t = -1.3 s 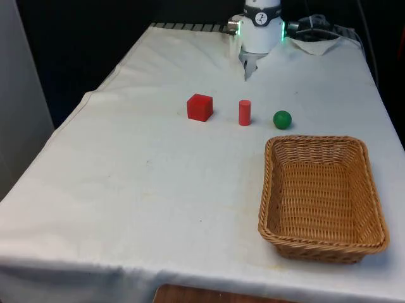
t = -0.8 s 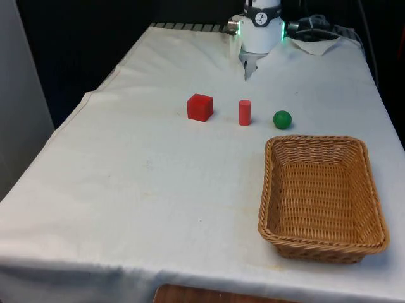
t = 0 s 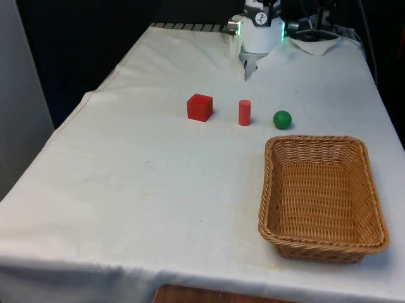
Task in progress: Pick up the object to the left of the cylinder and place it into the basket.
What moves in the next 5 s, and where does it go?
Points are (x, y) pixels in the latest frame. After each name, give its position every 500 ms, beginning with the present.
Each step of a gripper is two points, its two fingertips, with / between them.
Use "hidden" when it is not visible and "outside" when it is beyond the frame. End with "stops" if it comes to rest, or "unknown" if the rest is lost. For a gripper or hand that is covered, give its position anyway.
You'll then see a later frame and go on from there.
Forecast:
black robot gripper: (269, 26)/(317, 29) (267, 44)/(313, 47) (265, 62)/(310, 65) (263, 79)/(305, 82) (256, 93)/(297, 96) (251, 101)/(292, 105) (257, 102)/(297, 105) (261, 110)/(301, 115) (259, 117)/(298, 121) (264, 120)/(294, 123) (268, 122)/(289, 125)

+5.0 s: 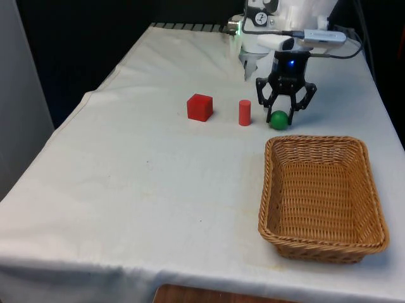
green ball: (278, 120) (280, 116) (281, 113) (282, 109) (289, 125) (295, 141) (302, 157) (309, 173) (315, 187) (300, 196) (289, 202)
black robot gripper: (268, 122)/(289, 125) (268, 119)/(291, 122) (269, 116)/(293, 119) (269, 112)/(294, 116) (275, 129)/(301, 133) (280, 145)/(308, 150) (287, 161)/(315, 165) (294, 176)/(323, 181) (298, 188)/(329, 194) (294, 178)/(337, 184) (291, 165)/(344, 173)

